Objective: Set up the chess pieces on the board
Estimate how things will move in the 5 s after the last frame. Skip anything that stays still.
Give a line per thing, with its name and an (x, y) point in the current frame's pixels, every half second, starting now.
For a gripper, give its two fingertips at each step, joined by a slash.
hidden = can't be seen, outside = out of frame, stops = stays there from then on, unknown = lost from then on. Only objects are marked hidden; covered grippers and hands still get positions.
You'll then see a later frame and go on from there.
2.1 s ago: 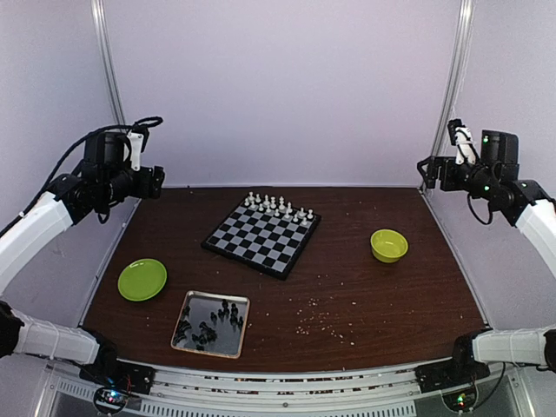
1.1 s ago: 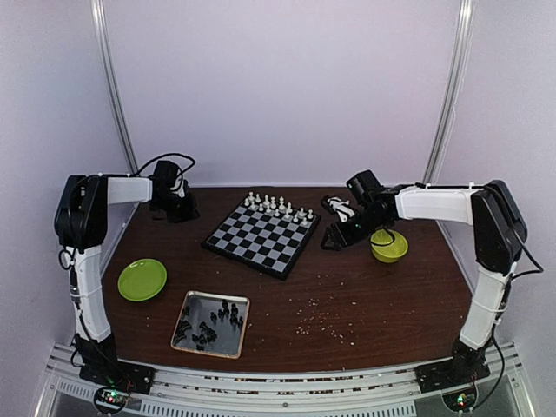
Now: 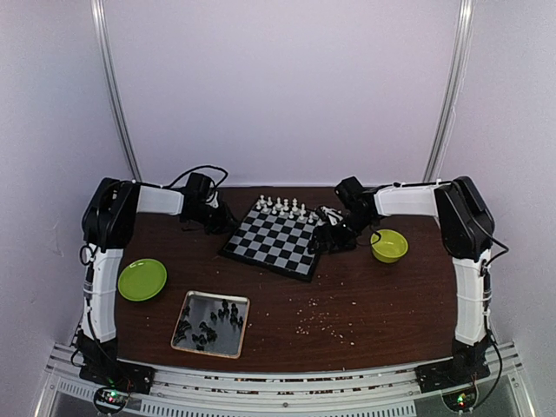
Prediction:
chessboard with white pieces: (275, 241) (294, 248) (307, 261) (318, 277) (323, 288) (317, 296) stops
robot's left gripper: (237, 229)/(241, 226) (250, 242)/(255, 239) (260, 264)/(265, 263) (268, 290)/(273, 291) (269, 314)/(275, 315) (262, 328)/(268, 330) (233, 281)/(243, 288) (207, 288)/(215, 295) (212, 311)/(218, 317) stops
robot's right gripper: (310, 251)/(331, 251) (325, 253)/(342, 254) (343, 275)/(358, 273) (357, 295)/(371, 290) (364, 307)/(377, 300) (359, 312)/(372, 303) (376, 261)/(390, 253) (379, 254)/(388, 241) (378, 257)/(386, 243) stops

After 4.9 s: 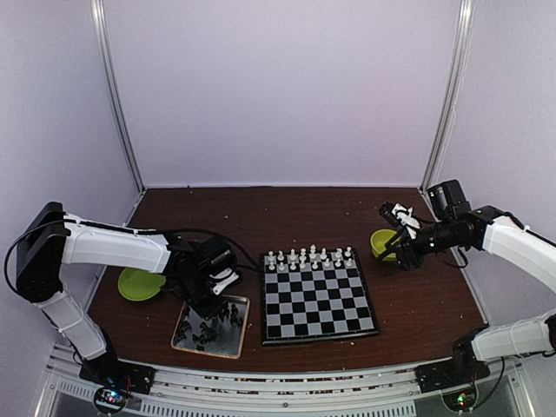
black pawn: (214, 317) (209, 308) (255, 304) (270, 314) (272, 318) stops
black pawn: (225, 304) (225, 304) (225, 304) (225, 304) (225, 304) (225, 304) (225, 304) (225, 304) (225, 304) (224, 303) (221, 292)
robot's left gripper: (214, 315)/(215, 316) (207, 306)/(207, 306) (253, 300)/(254, 301) (270, 313)/(271, 314) (272, 316)/(273, 317) (272, 317)/(274, 318) (265, 291)/(274, 302) (216, 294)/(224, 300) (219, 299)/(225, 303) (225, 300)/(227, 302) (222, 292)/(223, 293)

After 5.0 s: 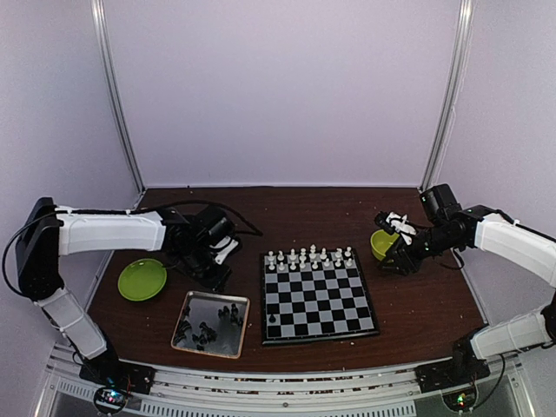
black pawn: (221, 289) (256, 285) (286, 304) (288, 309) (286, 317) stops
robot's left gripper: (221, 286)/(222, 287) (261, 284)/(262, 285) (288, 302)/(288, 303) (290, 310)/(291, 311) (286, 316)/(286, 317) (286, 315)/(288, 319) (285, 313)/(289, 322) (246, 273)/(252, 281) (214, 304)/(220, 311) (219, 311)/(225, 317) (221, 313)/(222, 314)

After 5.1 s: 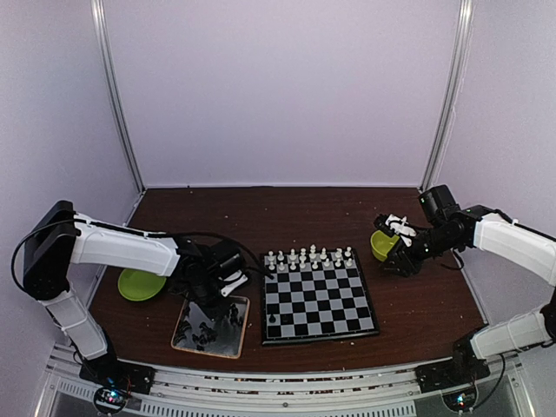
black pawn: (221, 314) (242, 299) (279, 297) (297, 310) (300, 316) stops
robot's left gripper: (220, 312)/(221, 314) (232, 291)/(234, 292) (287, 300)/(288, 302) (303, 310)/(304, 311) (301, 316)/(302, 318) (300, 319)/(301, 321) (300, 316)/(301, 321) (300, 307)/(303, 316) (242, 278)/(248, 285) (228, 296)/(234, 302) (220, 303)/(227, 309)

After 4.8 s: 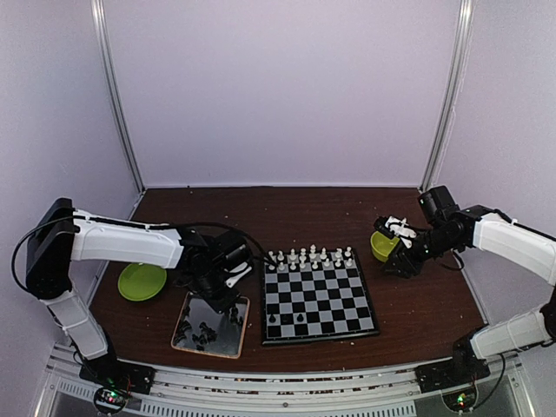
black pawn: (227, 311) (227, 311) (225, 310) (238, 292) (292, 294) (316, 309) (314, 315) stops
robot's left gripper: (222, 302)/(229, 308) (223, 304)/(228, 309) (225, 307)/(226, 308) (235, 288)/(236, 289) (312, 281)/(312, 282) (320, 306)/(321, 307) (313, 316)/(313, 317) (311, 316)/(312, 317) (312, 313)/(314, 319) (310, 296)/(313, 305) (228, 284)/(233, 291)

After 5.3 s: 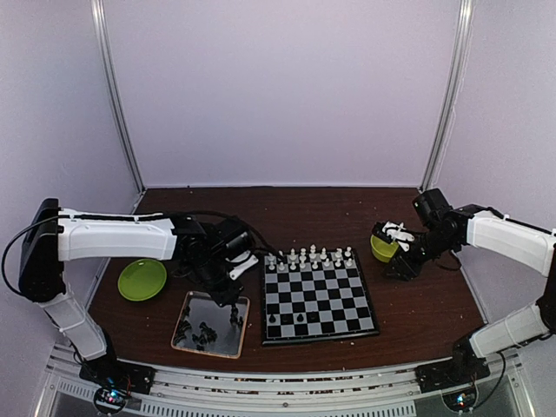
black rook: (235, 309) (235, 309) (236, 306) (247, 307) (264, 321) (271, 328) stops
robot's left gripper: (228, 295)/(235, 302) (233, 305)/(239, 311) (236, 307)/(238, 309) (250, 284)/(252, 286) (268, 326)/(269, 329) (271, 327)/(272, 330) (273, 327)/(274, 330) (271, 325)/(274, 332) (247, 299)/(251, 306) (231, 306)/(236, 313) (231, 314)/(235, 319)

